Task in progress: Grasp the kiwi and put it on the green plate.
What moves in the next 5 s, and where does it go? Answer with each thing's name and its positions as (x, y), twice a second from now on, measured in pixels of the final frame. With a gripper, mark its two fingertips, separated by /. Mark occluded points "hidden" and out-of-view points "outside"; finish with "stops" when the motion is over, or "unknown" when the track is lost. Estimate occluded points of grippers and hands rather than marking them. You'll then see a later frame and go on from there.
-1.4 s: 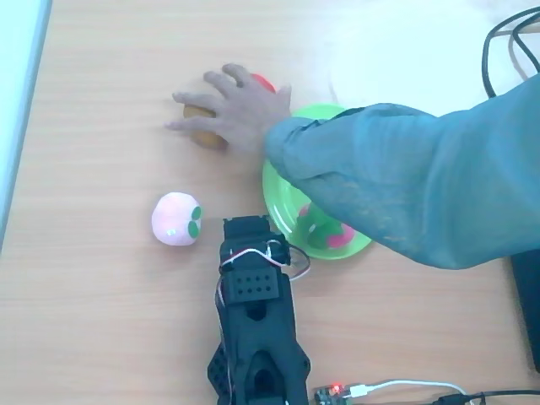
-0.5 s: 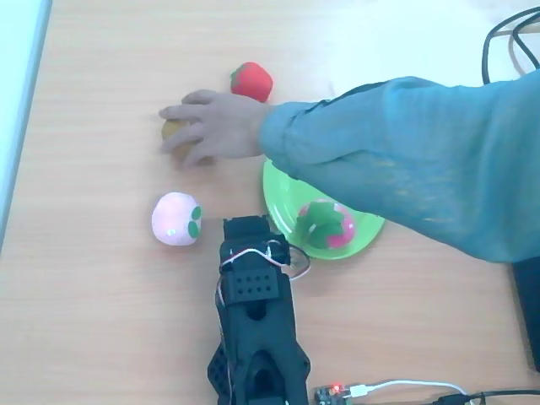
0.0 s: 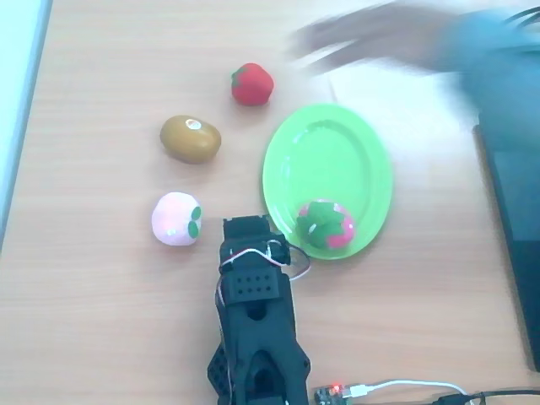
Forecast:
gripper: (249, 252)/(249, 252) (249, 252)/(249, 252) (249, 252)/(249, 252) (249, 252)/(249, 252) (245, 252)/(245, 251) (245, 251)/(245, 251) (234, 186)/(234, 186) (211, 135)/(211, 135) (209, 150)/(209, 149) (213, 140)/(220, 123) (203, 140)/(217, 106)

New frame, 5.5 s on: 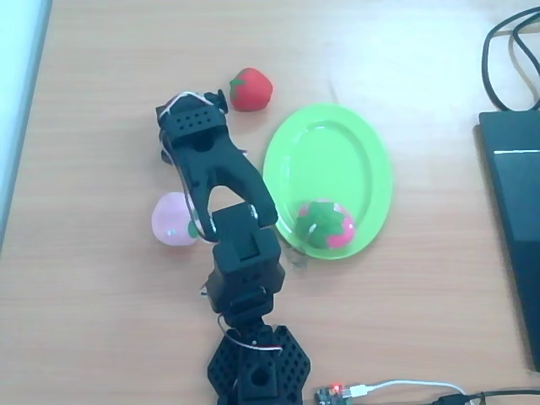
brown kiwi: hidden hidden hidden (189, 139) hidden hidden hidden (189, 115) (212, 94) hidden hidden
gripper: (185, 154)/(204, 108) (187, 165)/(207, 119) (197, 168)/(218, 125) (196, 158)/(215, 115) (186, 157)/(201, 116) (187, 157)/(201, 123) (192, 156)/(205, 124) (188, 133)/(198, 97) (216, 120)/(226, 82) (272, 149)/(287, 111) (311, 182)/(334, 149)

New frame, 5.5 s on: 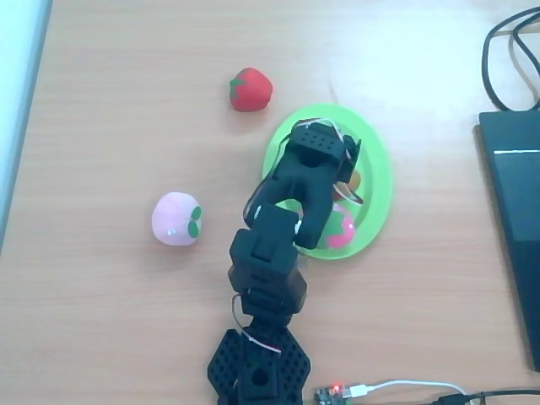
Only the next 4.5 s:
gripper: (317, 195)/(343, 164) (311, 194)/(339, 162) (288, 185)/(314, 150) (263, 169)/(277, 144) (240, 152)/(240, 152) (239, 212)/(239, 212) (246, 247)/(246, 246) (248, 252)/(248, 251) stops

